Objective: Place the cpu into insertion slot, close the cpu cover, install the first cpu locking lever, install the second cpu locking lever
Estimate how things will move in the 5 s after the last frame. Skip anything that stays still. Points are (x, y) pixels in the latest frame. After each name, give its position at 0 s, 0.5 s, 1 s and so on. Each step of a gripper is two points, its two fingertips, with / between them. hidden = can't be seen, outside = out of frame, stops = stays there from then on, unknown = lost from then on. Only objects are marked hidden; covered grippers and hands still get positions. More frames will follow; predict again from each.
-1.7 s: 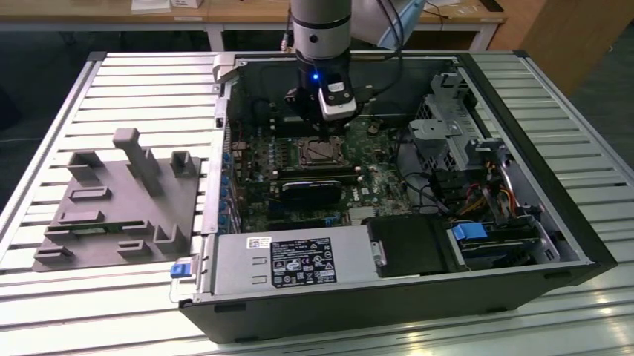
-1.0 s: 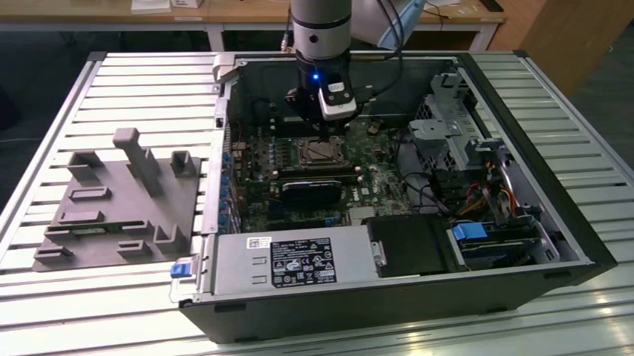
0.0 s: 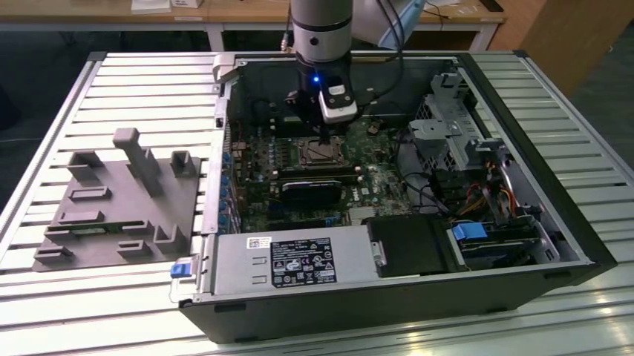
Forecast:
gripper: (327, 142)/(327, 141) (328, 145)/(328, 145) (329, 149)/(329, 149) (329, 152)/(329, 152) (330, 155)/(330, 155) (329, 156)/(329, 156) (322, 158)/(322, 158) stops

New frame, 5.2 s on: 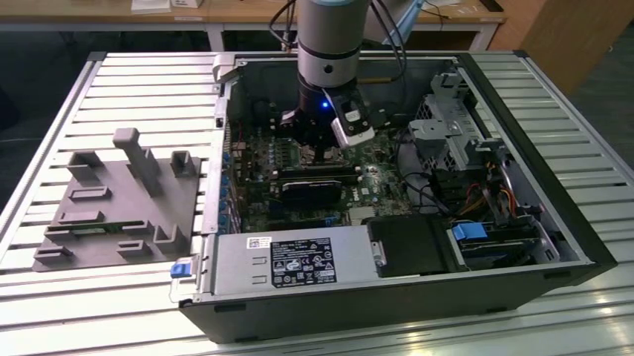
gripper: (320, 158)/(320, 158) (319, 157)/(319, 157) (317, 154)/(317, 154) (316, 157)/(316, 157) (314, 158)/(314, 158) (312, 159)/(312, 159) (312, 160)/(312, 160) (310, 160)/(310, 160) (307, 161)/(307, 161) stops

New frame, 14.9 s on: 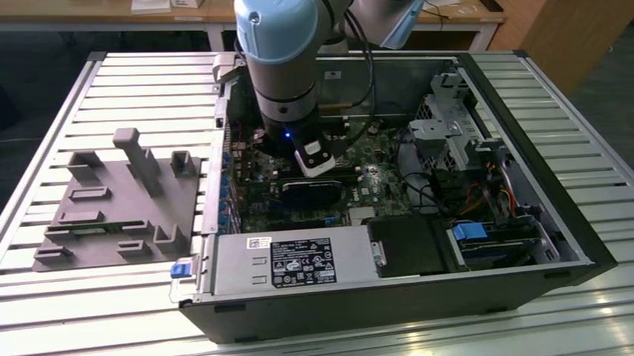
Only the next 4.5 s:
gripper: (298, 165)/(298, 165) (298, 162)/(298, 162) (302, 162)/(302, 162) (310, 161)/(309, 161) (315, 161)/(315, 161) (319, 160)/(319, 160) (320, 158)/(320, 158) (321, 155)/(321, 155) stops

